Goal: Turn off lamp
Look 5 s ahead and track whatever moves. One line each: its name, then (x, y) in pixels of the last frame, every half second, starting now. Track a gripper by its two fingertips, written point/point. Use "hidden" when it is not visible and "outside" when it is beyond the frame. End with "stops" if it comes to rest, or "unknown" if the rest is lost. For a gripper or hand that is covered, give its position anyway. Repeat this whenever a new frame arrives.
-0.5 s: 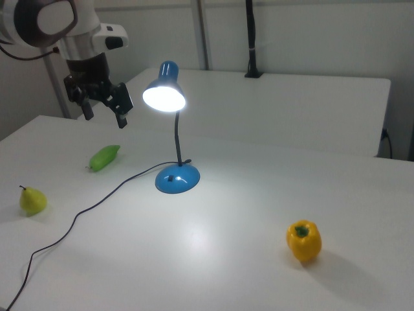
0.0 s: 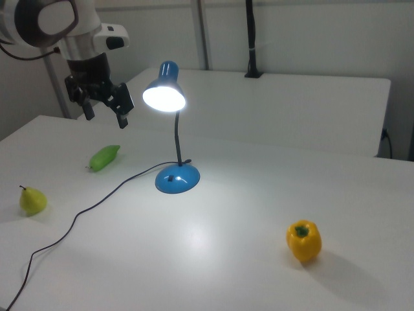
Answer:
gripper: (130, 127)/(101, 121) (127, 129)/(105, 124) (117, 129)/(117, 129) (118, 128)/(118, 128) (120, 149)/(120, 149) (131, 178)/(131, 178) (150, 186)/(150, 186) (167, 182)/(166, 182) (176, 175)/(176, 175) (179, 176)/(178, 176) (179, 179)/(179, 179)

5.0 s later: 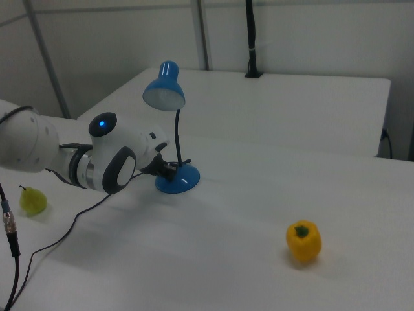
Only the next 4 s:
gripper: (179, 179)/(179, 179) (179, 179)/(179, 179) (177, 182)/(177, 182) (159, 185)/(158, 185) (144, 172)/(120, 168) (126, 142)/(98, 135) (111, 129)/(87, 118) (123, 125)/(95, 117) unknown

